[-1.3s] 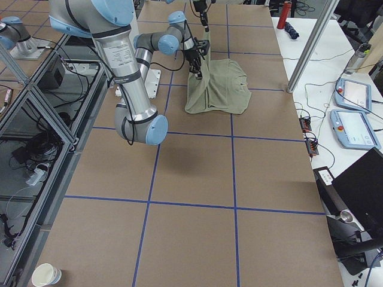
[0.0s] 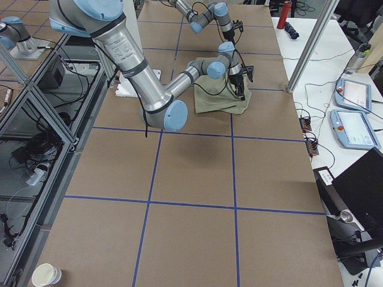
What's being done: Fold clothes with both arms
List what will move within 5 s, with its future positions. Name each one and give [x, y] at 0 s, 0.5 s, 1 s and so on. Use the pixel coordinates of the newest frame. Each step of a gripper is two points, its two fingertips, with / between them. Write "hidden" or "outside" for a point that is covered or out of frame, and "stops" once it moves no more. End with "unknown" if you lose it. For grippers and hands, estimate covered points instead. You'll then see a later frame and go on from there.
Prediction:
olive green shirt: [222, 86] [222, 86] [222, 86] [223, 87] [223, 87] [223, 87] [223, 87] [222, 85] [225, 83] [232, 78] [238, 73]
robot's left gripper: [235, 53]/[235, 53] [235, 53]/[235, 53] [234, 49]/[233, 54] [222, 43]/[220, 50] [205, 53]/[205, 56] [201, 58]/[201, 60] [199, 60]/[199, 62] [199, 60]/[199, 60] [213, 49]/[213, 49] [244, 45]/[244, 45] [261, 44]/[261, 45]
robot's right gripper: [244, 100]/[244, 100] [246, 101]/[246, 102] [245, 95]/[244, 101] [242, 89]/[242, 99] [241, 88]/[241, 99] [241, 88]/[241, 98] [241, 88]/[241, 99] [241, 88]/[241, 99] [240, 89]/[240, 99] [240, 88]/[240, 98] [239, 86]/[238, 96]

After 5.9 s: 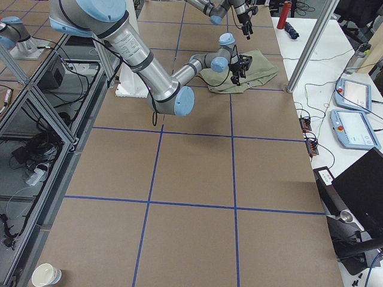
olive green shirt: [241, 72] [241, 72] [241, 72] [239, 74] [234, 77] [230, 79] [226, 82] [222, 84] [219, 85] stops
robot's left gripper: [251, 35]/[249, 40] [249, 37]/[247, 41] [248, 38]/[246, 43] [248, 38]/[246, 43] [248, 39]/[245, 43] [247, 40]/[245, 44] [247, 40]/[244, 45] [235, 45]/[232, 47] [210, 45]/[208, 46] [205, 44]/[203, 46] [205, 44]/[203, 46]
robot's right gripper: [241, 79]/[238, 86] [234, 85]/[231, 91] [231, 88]/[228, 94] [230, 90]/[228, 94] [229, 91]/[229, 91] [212, 91]/[212, 91] [191, 92]/[191, 92] [189, 85]/[186, 91] [185, 79]/[181, 90] [183, 80]/[183, 89] [183, 88]/[185, 92]

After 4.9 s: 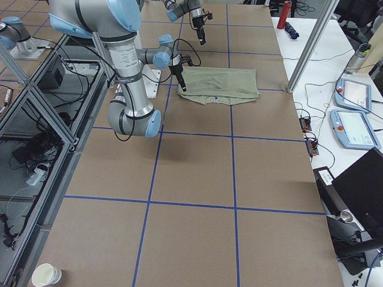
robot's left gripper: [205, 44]/[203, 46] [205, 44]/[203, 46] [204, 44]/[202, 46] [204, 44]/[202, 46] [204, 44]/[202, 45] [204, 44]/[202, 45] [203, 45]/[201, 46] [195, 51]/[195, 52] [183, 60]/[186, 61] [180, 67]/[184, 67] [180, 68]/[184, 69]
robot's right gripper: [183, 86]/[185, 91] [181, 87]/[184, 91] [180, 88]/[183, 91] [182, 90]/[182, 90] [182, 95]/[182, 95] [174, 99]/[174, 100] [176, 88]/[175, 97] [183, 81]/[179, 93] [191, 84]/[184, 95] stops

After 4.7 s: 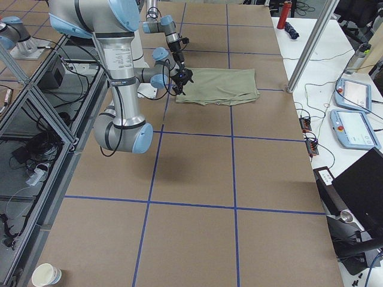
robot's right gripper: [192, 83]/[185, 95] [193, 84]/[185, 95] [193, 84]/[185, 95] [193, 84]/[185, 96] [188, 88]/[181, 97] [181, 91]/[174, 100] [183, 90]/[176, 99] [184, 91]/[177, 99] [184, 91]/[179, 99] [184, 92]/[179, 98] [183, 92]/[182, 94]

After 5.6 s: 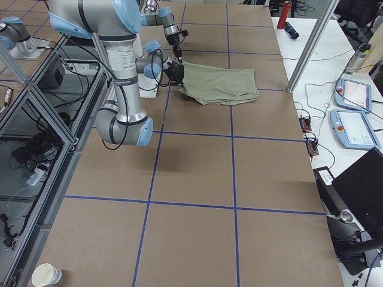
olive green shirt: [218, 84] [210, 84] [204, 83] [205, 84] [207, 85] [209, 86] [212, 87] stops
robot's left gripper: [181, 64]/[181, 64] [174, 42]/[174, 42] [181, 42]/[181, 42] [192, 42]/[192, 42] [202, 50]/[202, 50] [213, 59]/[214, 59] [224, 63]/[224, 63] [226, 64]/[226, 65] [227, 55]/[227, 60] [227, 51]/[226, 57] [227, 51]/[226, 57]
robot's right gripper: [184, 86]/[183, 87] [174, 68]/[173, 68] [188, 69]/[188, 69] [204, 78]/[203, 78] [207, 79]/[206, 79] [217, 83]/[217, 84] [225, 88]/[225, 89] [227, 89]/[226, 90] [226, 79]/[222, 87] [215, 81]/[213, 89] [228, 91]/[225, 99]

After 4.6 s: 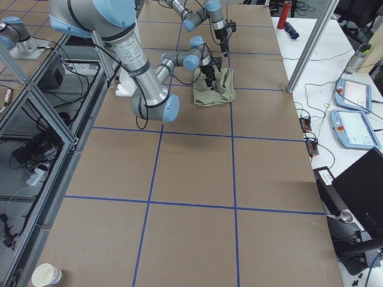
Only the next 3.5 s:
robot's left gripper: [227, 51]/[226, 57] [227, 51]/[226, 56] [226, 49]/[224, 54] [231, 28]/[226, 35] outside/[225, 6] outside outside outside
robot's right gripper: [216, 82]/[214, 91] [233, 93]/[230, 101] [251, 101]/[250, 109] [249, 112]/[253, 123] [242, 150]/[249, 166] [214, 188]/[218, 209] [207, 187]/[210, 209] [206, 188]/[209, 210]

